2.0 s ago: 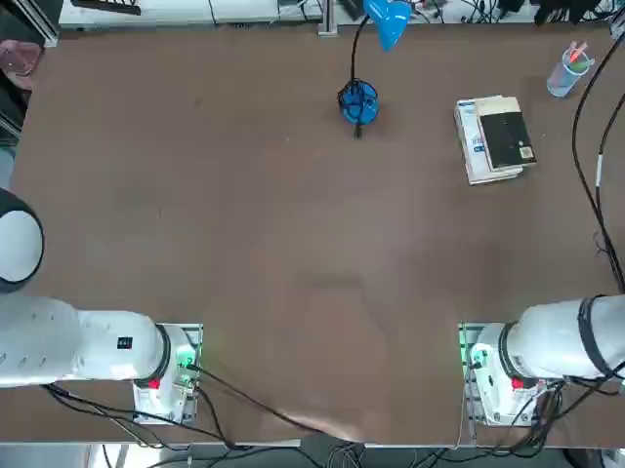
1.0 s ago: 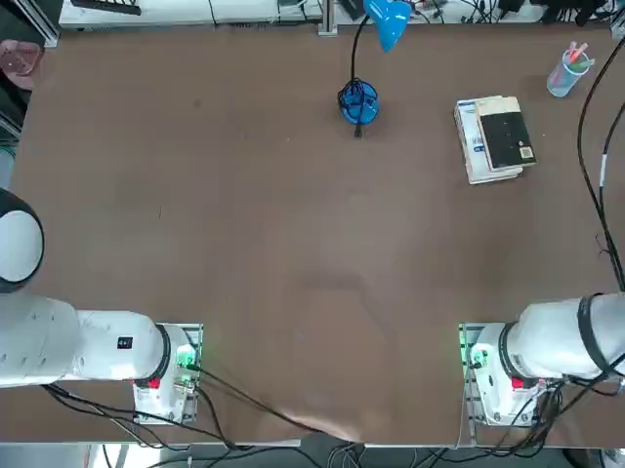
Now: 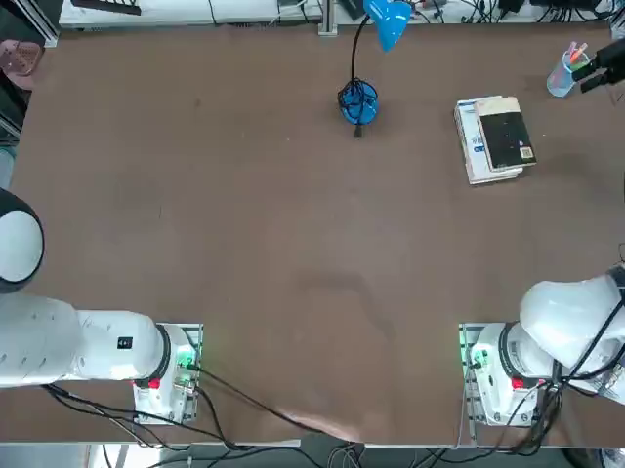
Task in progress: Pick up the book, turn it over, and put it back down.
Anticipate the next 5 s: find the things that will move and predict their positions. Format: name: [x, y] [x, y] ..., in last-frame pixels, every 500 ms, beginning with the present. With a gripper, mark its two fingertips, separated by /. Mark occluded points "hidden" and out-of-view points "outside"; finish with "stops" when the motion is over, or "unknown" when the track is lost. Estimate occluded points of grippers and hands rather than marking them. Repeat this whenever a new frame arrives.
right gripper: [573, 76]/[582, 89] [563, 95]/[563, 112] [555, 111]/[549, 132] [549, 117]/[542, 139] [548, 119]/[541, 140] [542, 123]/[535, 145] [538, 122]/[532, 143] [533, 120]/[529, 141] [529, 118]/[525, 140] stops

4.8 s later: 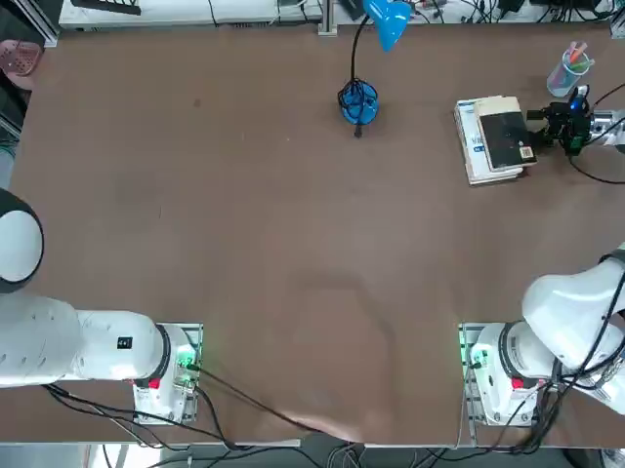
black book with cream band: [505, 133] [504, 132] [503, 132] [503, 131] [503, 130] [504, 128] [520, 118] [545, 108] [555, 102] [559, 90] [558, 72]
right gripper: [526, 115]/[522, 137] [526, 115]/[522, 135] [525, 116]/[522, 133] [524, 117]/[522, 130] [522, 118]/[522, 127] [522, 116]/[522, 123] [539, 100]/[541, 106] [559, 83]/[561, 88] [564, 68]/[569, 71] [561, 53]/[566, 55] [548, 37]/[553, 37]

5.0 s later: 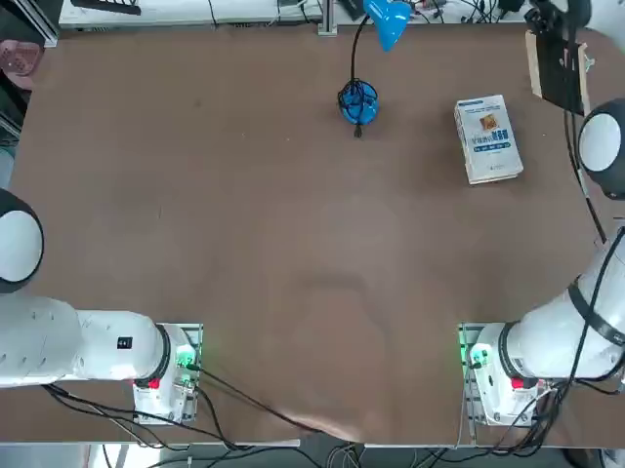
black book with cream band: [558, 72] [544, 71] [530, 70] [517, 90] [506, 105] [499, 113] [494, 116] [491, 117] [490, 118] stops
right gripper: [548, 37]/[553, 37] [530, 44]/[534, 42] [512, 51]/[515, 47] [495, 77]/[498, 72] [485, 100]/[487, 95] [479, 111]/[480, 106] [474, 117]/[475, 112] [471, 119]/[472, 114] [470, 121]/[471, 116] [469, 124]/[470, 119] [469, 127]/[470, 122]

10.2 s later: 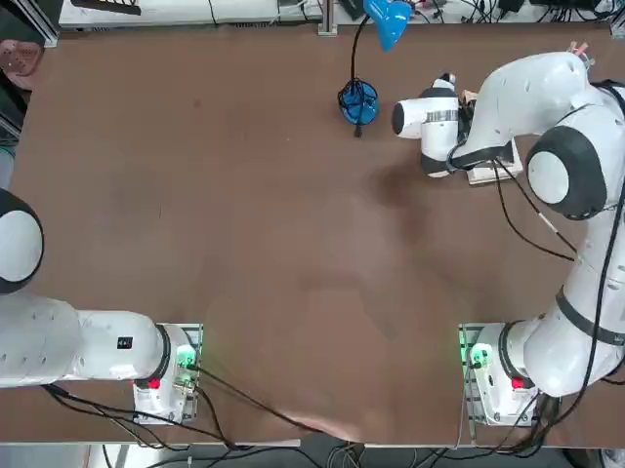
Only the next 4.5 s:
right gripper: [466, 135]/[478, 114] [462, 136]/[479, 117] [461, 134]/[483, 117] [461, 133]/[486, 118] [466, 114]/[496, 103] [477, 90]/[509, 80] [491, 66]/[525, 58] [509, 42]/[544, 41] [521, 31]/[557, 33] [527, 31]/[564, 34]

